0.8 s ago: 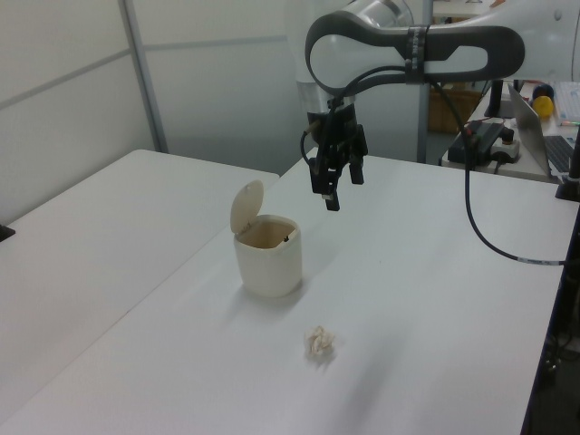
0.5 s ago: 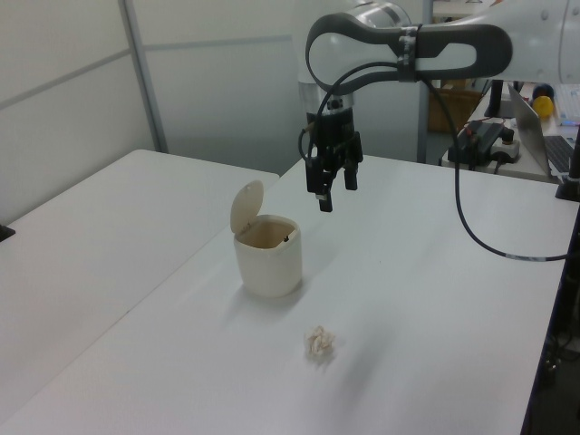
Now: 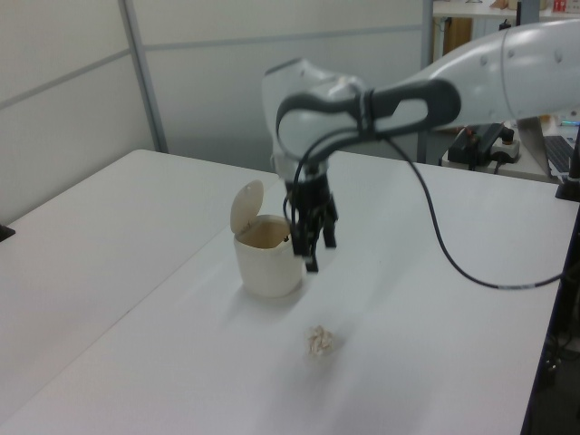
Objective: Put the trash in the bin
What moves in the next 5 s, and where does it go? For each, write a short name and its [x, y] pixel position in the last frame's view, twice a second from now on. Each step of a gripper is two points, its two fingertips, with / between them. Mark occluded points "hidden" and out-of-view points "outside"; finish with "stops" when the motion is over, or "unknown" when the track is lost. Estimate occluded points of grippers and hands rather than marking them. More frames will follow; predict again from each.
crumpled white paper: [320, 342] [320, 342] [320, 342] [309, 311] [301, 228] [275, 201] [273, 230] hidden hidden hidden hidden
gripper: [338, 244]/[319, 266] [327, 298]/[311, 326] [328, 322]/[315, 349] [321, 324]/[315, 334] [314, 220]/[305, 228] [292, 192]/[282, 199] [288, 189]/[271, 200] [297, 187]/[268, 206] [339, 169]/[310, 190] [375, 144]/[344, 165] [374, 147]/[343, 168]

